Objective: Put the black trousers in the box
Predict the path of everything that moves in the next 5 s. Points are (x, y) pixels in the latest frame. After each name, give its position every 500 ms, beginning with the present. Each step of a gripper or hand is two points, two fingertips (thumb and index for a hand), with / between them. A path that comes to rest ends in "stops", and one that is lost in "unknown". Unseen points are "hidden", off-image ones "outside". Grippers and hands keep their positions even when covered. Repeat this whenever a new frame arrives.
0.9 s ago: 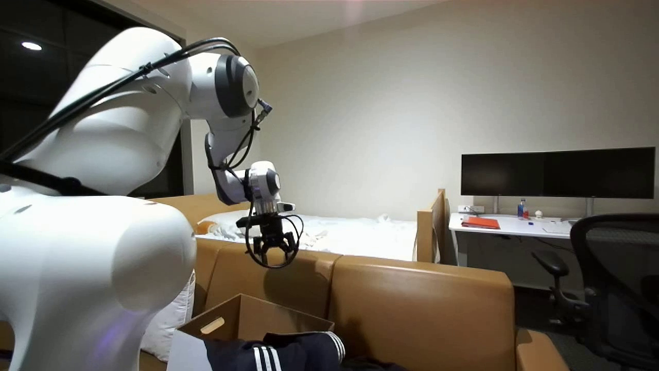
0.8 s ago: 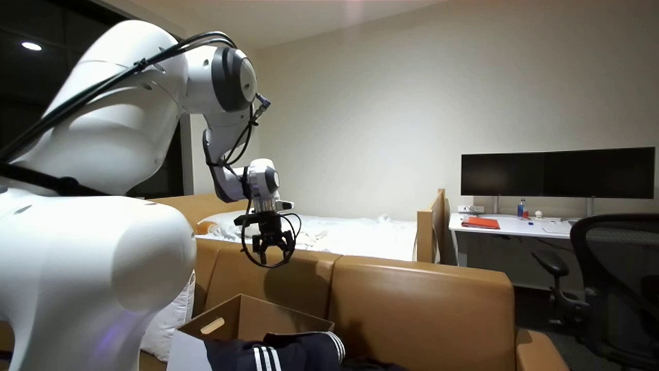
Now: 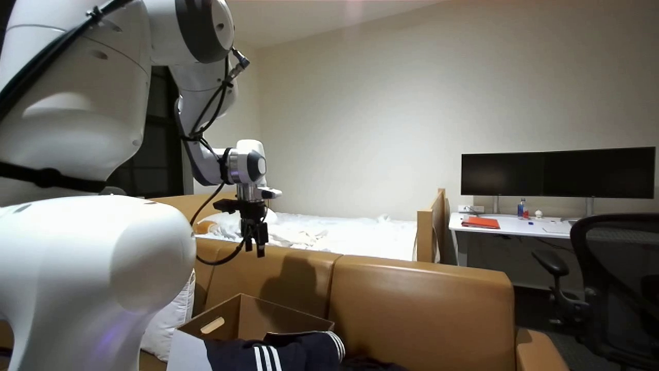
black trousers with white stripes: (280, 357) (283, 356) (298, 355) (323, 337) (322, 330) stops
human hand: outside outside (384, 352)/(375, 366) (382, 283)/(370, 289) (365, 267)/(358, 273) (360, 265)/(355, 271) (360, 267)/(354, 273) stops
gripper: (261, 257)/(250, 252) (259, 255)/(254, 248) (268, 271)/(268, 261) (274, 288)/(278, 275) (278, 299)/(285, 283) (282, 311)/(292, 292) (285, 310)/(297, 290) (281, 311)/(292, 290) (275, 316)/(282, 298) (275, 326)/(280, 311) (282, 328)/(284, 318)

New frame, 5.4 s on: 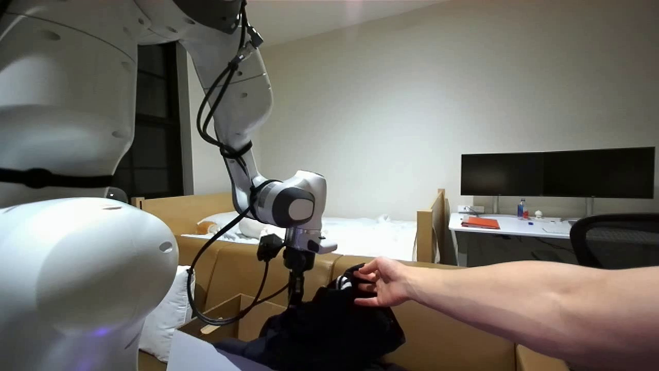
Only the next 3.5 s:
black trousers with white stripes: (324, 330) (301, 319) (278, 317) (276, 326) (278, 331) stops
gripper: (291, 317)/(291, 315) (280, 260)/(280, 260) (250, 239)/(250, 239) (254, 260)/(253, 260) (250, 283)/(249, 283) (249, 298)/(245, 297) (262, 299)/(249, 295) (260, 283)/(238, 283)

